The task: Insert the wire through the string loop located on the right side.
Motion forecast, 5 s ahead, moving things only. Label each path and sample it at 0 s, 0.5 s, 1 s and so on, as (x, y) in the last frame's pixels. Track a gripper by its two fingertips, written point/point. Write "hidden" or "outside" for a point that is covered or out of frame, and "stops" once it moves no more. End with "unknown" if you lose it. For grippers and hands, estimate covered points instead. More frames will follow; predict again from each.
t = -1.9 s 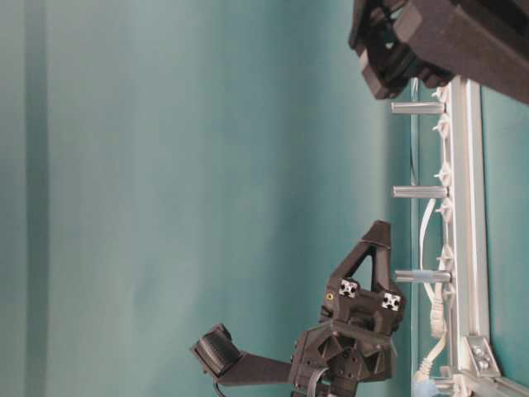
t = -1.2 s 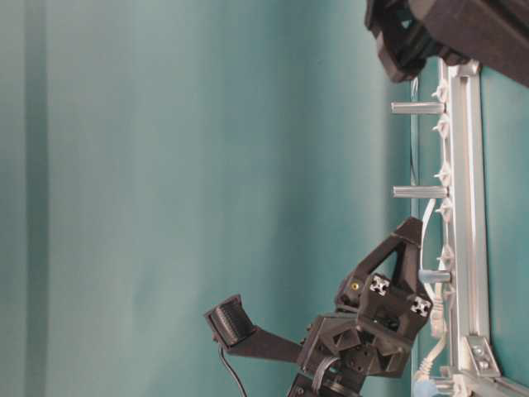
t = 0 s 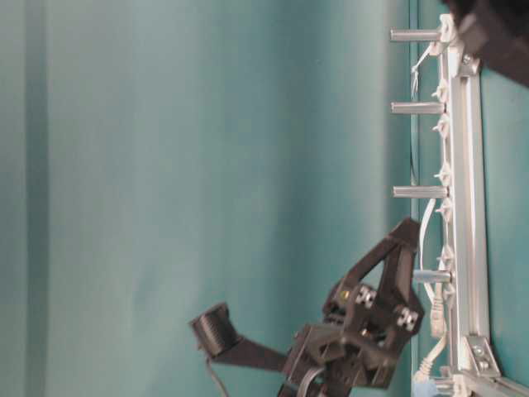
left gripper: (412, 218)/(415, 221) (412, 228)/(415, 231) (412, 238)/(415, 240) (414, 243)/(417, 245) (418, 244)/(422, 247) (420, 245)/(423, 247) (420, 245)/(423, 247) (422, 250)/(428, 252) (425, 259)/(437, 259) (427, 268)/(446, 267) (439, 274)/(462, 274)

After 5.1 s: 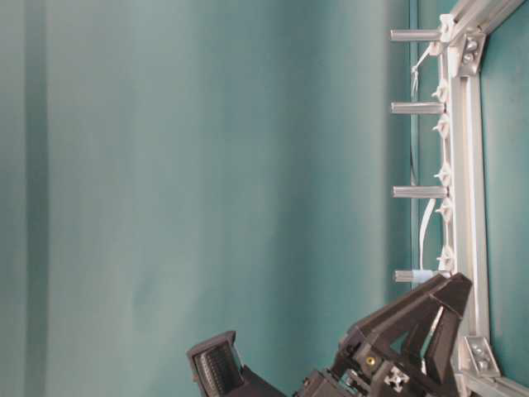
left gripper: (442, 275)/(466, 276) (462, 292)/(488, 299) outside outside outside outside outside outside outside outside outside

